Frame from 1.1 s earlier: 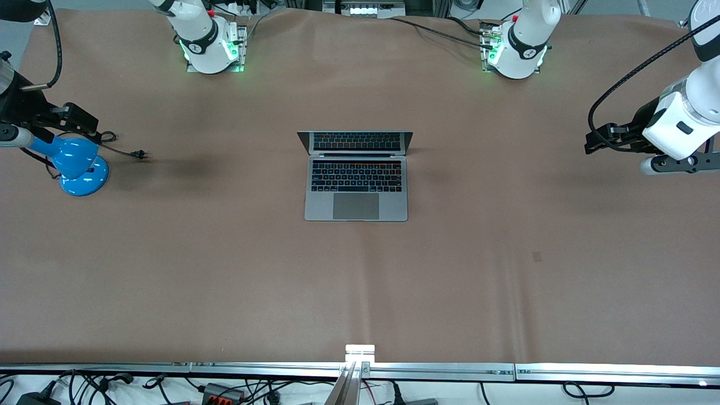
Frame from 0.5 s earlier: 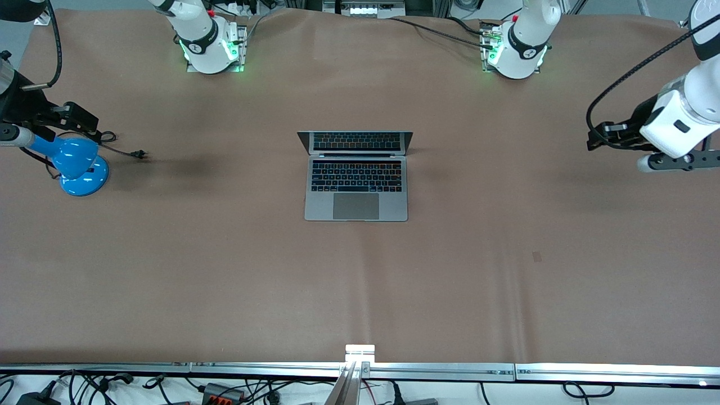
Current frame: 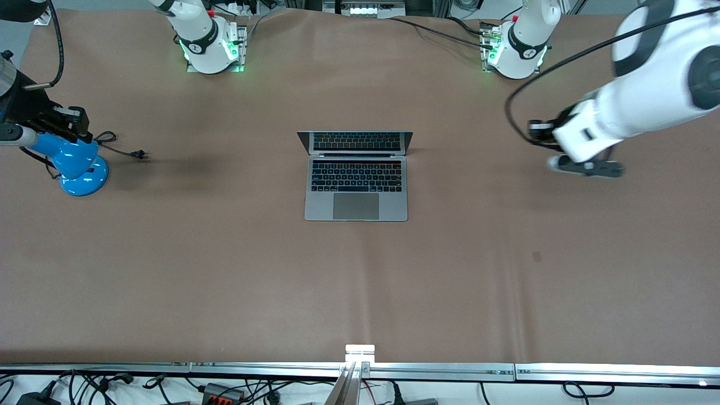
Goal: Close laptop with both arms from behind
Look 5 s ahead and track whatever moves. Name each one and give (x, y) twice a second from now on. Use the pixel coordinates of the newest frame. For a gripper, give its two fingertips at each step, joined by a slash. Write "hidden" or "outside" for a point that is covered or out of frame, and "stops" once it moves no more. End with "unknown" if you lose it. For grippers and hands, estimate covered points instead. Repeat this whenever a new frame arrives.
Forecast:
robot's left gripper: (531, 140)/(533, 141) (459, 127)/(459, 127) (434, 105)/(434, 105) (428, 104)/(429, 104) (414, 105)/(414, 105) (411, 106)/(412, 106) (403, 123)/(403, 123) (397, 150)/(397, 150) (400, 182)/(401, 182) (397, 193)/(398, 193) (397, 198)/(398, 198)
robot's right gripper: (75, 139)/(90, 139) (86, 138)/(86, 138) (89, 135)/(89, 135) (155, 121)/(155, 121) (260, 117)/(261, 117) (314, 108)/(314, 108) (318, 134)/(318, 134) (318, 159)/(318, 159) (319, 187)/(320, 187) (318, 203)/(318, 203) (314, 210)/(314, 210)

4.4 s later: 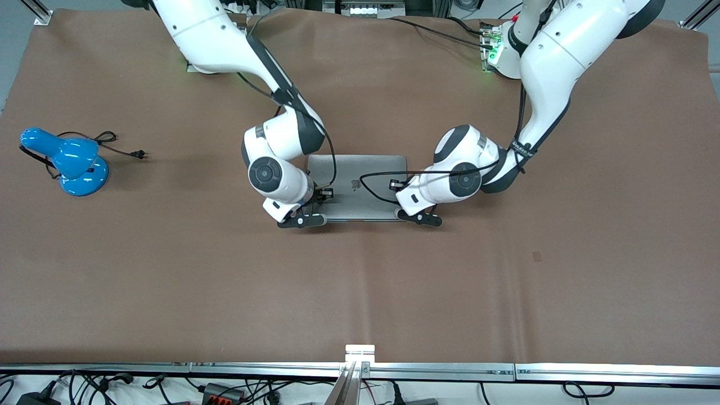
robot's left gripper: (398, 191)/(399, 191) (396, 196)/(396, 196) (440, 200)/(441, 200) (581, 169)/(600, 170) (608, 153)/(652, 155) (601, 152)/(644, 153) (599, 149)/(642, 151) stops
robot's right gripper: (318, 200)/(319, 200) (318, 205)/(318, 205) (284, 214)/(285, 214) (208, 190)/(208, 190) (137, 194)/(166, 195) (43, 194)/(88, 197) (42, 184)/(88, 186) (52, 153)/(96, 155) stops

